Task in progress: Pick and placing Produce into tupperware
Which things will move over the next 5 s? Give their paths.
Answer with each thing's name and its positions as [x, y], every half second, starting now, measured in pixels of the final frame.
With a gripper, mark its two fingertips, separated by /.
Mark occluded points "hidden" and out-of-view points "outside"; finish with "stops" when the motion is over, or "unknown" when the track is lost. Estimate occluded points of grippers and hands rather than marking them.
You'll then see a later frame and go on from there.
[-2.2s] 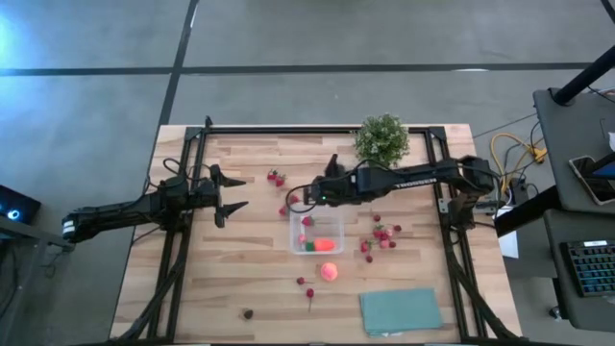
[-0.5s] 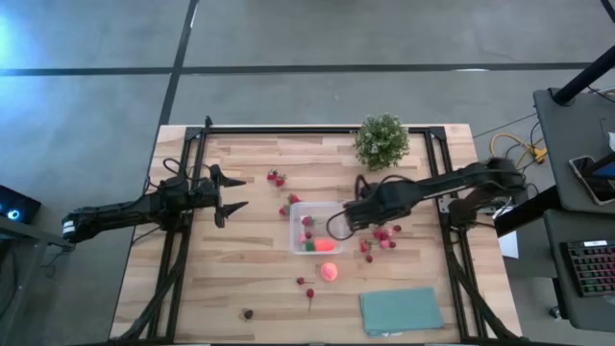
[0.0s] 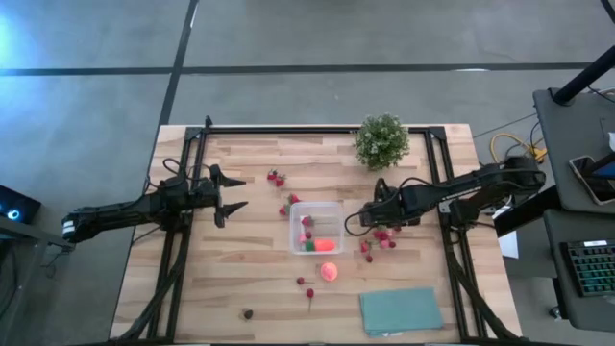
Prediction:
dark red cherry: hidden hidden [377, 218] [377, 218] [377, 218] hidden [309, 236] [317, 235] stops
robot's right gripper: [372, 221]/[386, 221] [372, 217]/[386, 217] [369, 218]/[382, 217] [372, 219]/[382, 218] [374, 217]/[378, 217] [344, 216]/[349, 214] [313, 222]/[319, 218] [337, 218]/[350, 209] [371, 221]/[385, 218] [390, 240]/[403, 234] [393, 243]/[405, 236]

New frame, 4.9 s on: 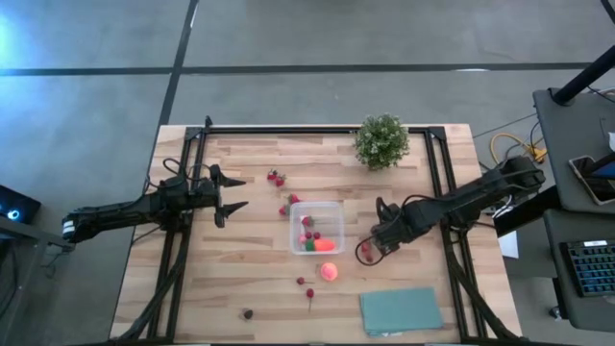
dark red cherry: hidden hidden [397, 228] [397, 228] [397, 228] [397, 228] hidden hidden hidden hidden [324, 224]
robot's right gripper: [392, 242]/[404, 234] [388, 232]/[400, 225] [390, 223]/[404, 224] [387, 223]/[400, 227] [390, 227]/[398, 229] [391, 227]/[396, 228] [384, 219]/[388, 220] [334, 203]/[338, 202] [320, 218]/[325, 216] [312, 214]/[324, 211] [373, 248]/[385, 238]

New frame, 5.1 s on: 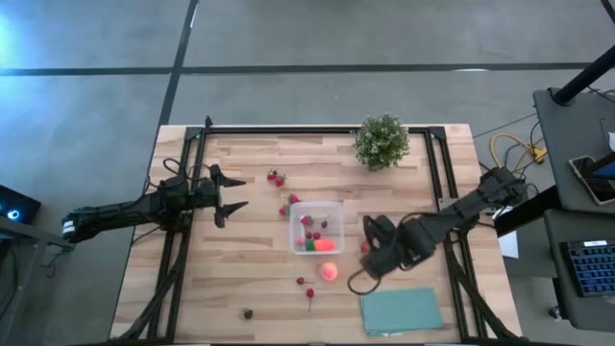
robot's right gripper: [378, 254]/[390, 244] [397, 270]/[410, 262] [391, 243]/[405, 245] [392, 245]/[405, 248] [391, 245]/[401, 247] [389, 242]/[398, 244] [390, 243]/[396, 244] [390, 244]/[394, 245] [388, 244]/[392, 245] [372, 241]/[375, 241] [329, 230]/[333, 229]

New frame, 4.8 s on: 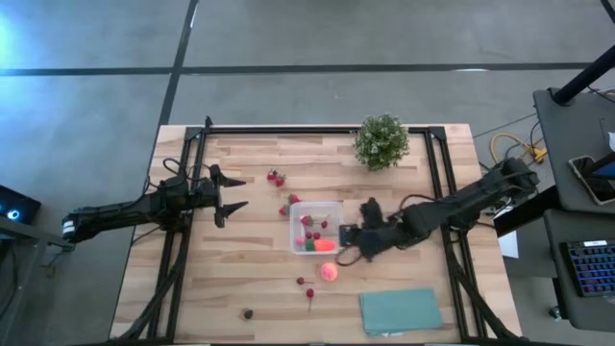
robot's right gripper: [344, 234]/[347, 234] [319, 227]/[324, 226] [340, 223]/[354, 221] [370, 222]/[383, 223] [380, 232]/[392, 234] [386, 234]/[398, 236] [386, 233]/[398, 235] [385, 230]/[395, 233] [386, 231]/[396, 233] [389, 231]/[395, 233] [365, 232]/[370, 232]

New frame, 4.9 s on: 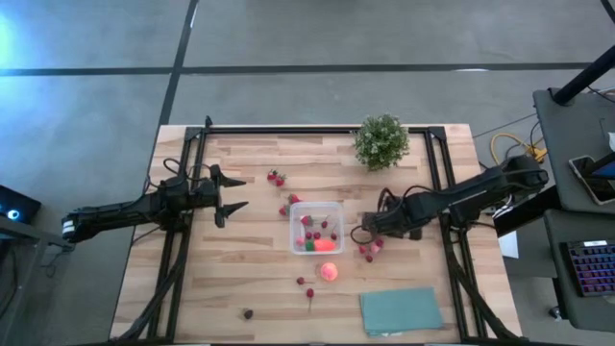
robot's right gripper: [378, 231]/[384, 232] [317, 223]/[322, 223] [308, 216]/[318, 212] [344, 213]/[357, 208] [368, 229]/[382, 225] [375, 234]/[388, 229] [372, 230]/[385, 225] [369, 232]/[382, 227] [372, 231]/[379, 228] [346, 220]/[353, 217] [309, 222]/[320, 216]

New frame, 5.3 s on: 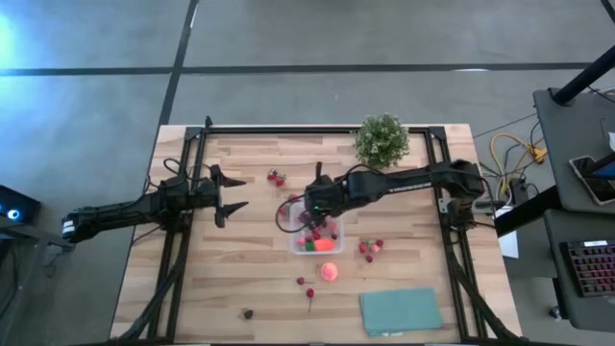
robot's right gripper: [315, 215]/[328, 206] [359, 228]/[372, 220] [375, 247]/[390, 247] [377, 239]/[392, 243] [374, 240]/[388, 244] [375, 241]/[388, 246] [374, 240]/[387, 244] [375, 240]/[385, 243] [373, 241]/[382, 244] [375, 242]/[381, 244] [360, 224]/[366, 225]

